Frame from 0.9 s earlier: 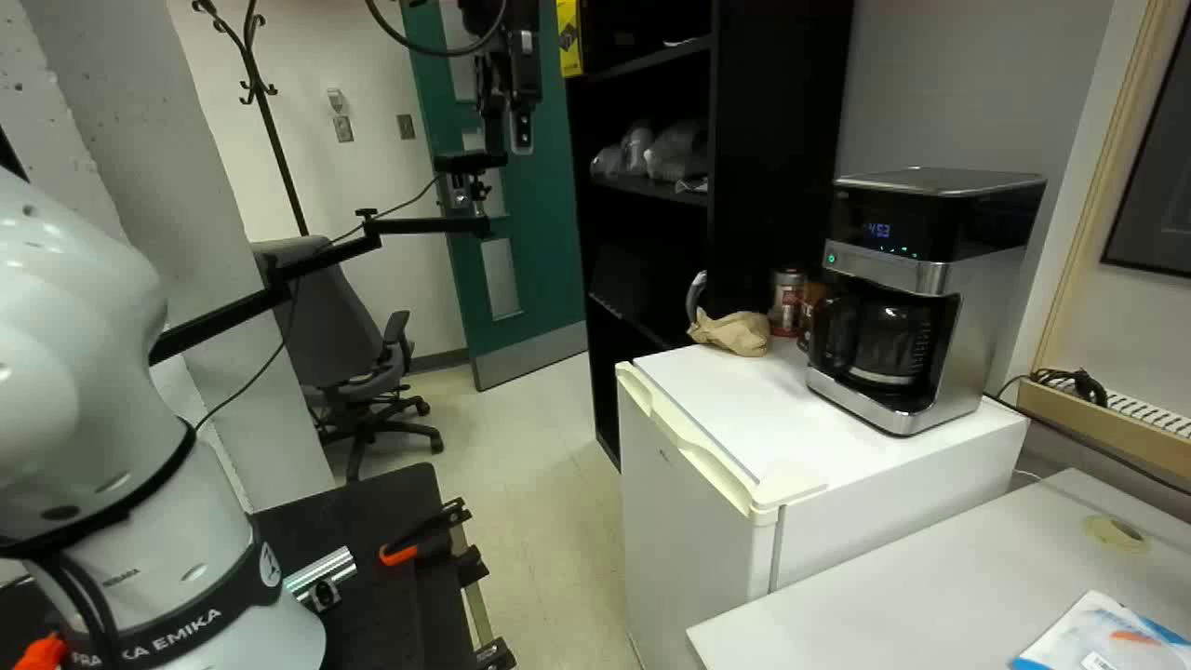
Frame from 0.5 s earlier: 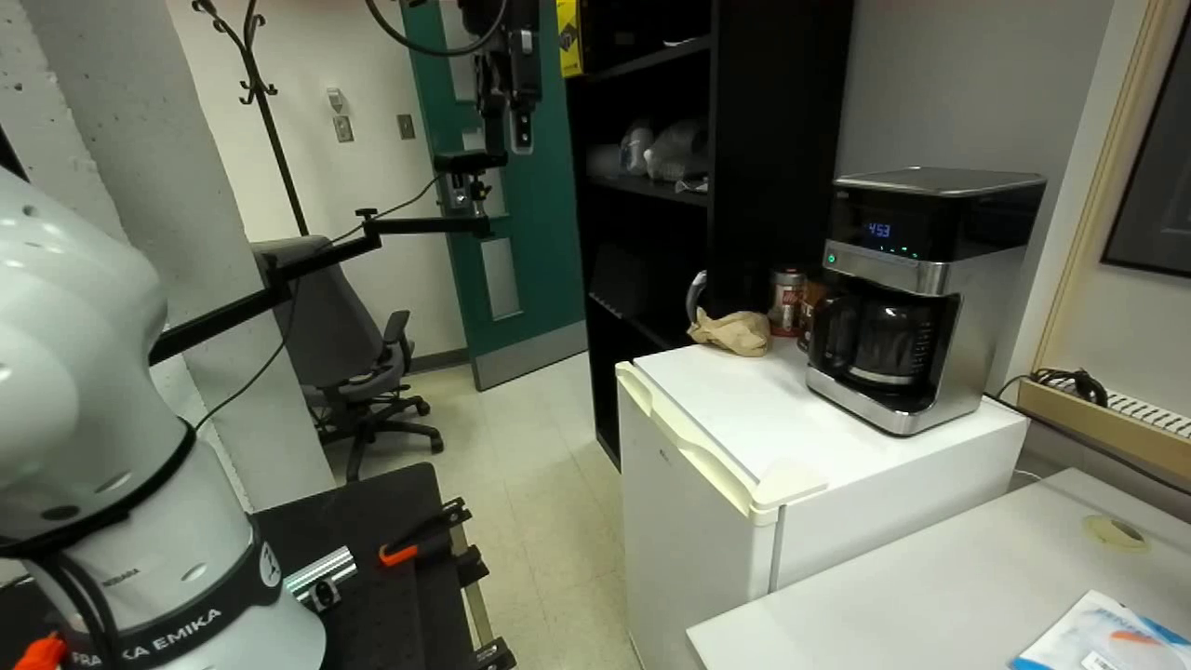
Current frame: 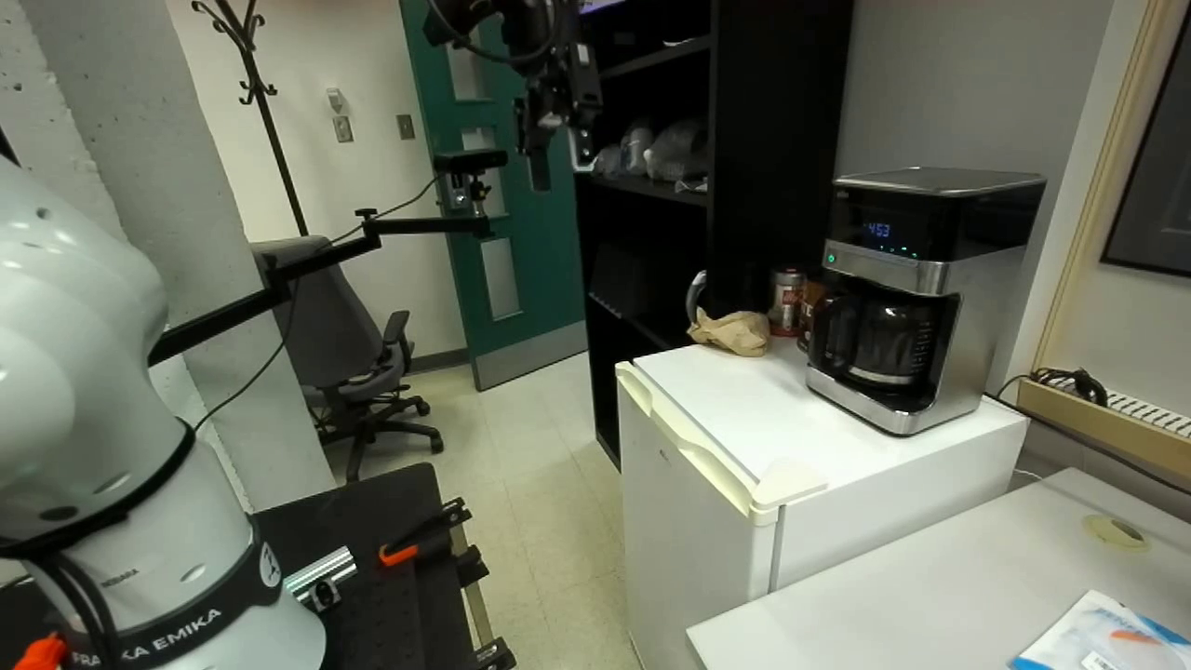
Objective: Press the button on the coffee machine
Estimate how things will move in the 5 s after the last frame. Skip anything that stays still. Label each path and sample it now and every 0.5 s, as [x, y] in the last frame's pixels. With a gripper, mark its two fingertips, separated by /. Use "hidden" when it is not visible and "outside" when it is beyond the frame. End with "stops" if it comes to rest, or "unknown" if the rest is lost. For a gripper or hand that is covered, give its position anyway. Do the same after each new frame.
gripper: [586, 170]/[549, 190] [706, 199]/[646, 236] [790, 232]/[758, 250] [797, 248]/[796, 248] [820, 243]/[819, 243] [854, 231]/[854, 231] [878, 244]/[877, 245] [894, 258]/[894, 258] [903, 259]/[903, 259] stops

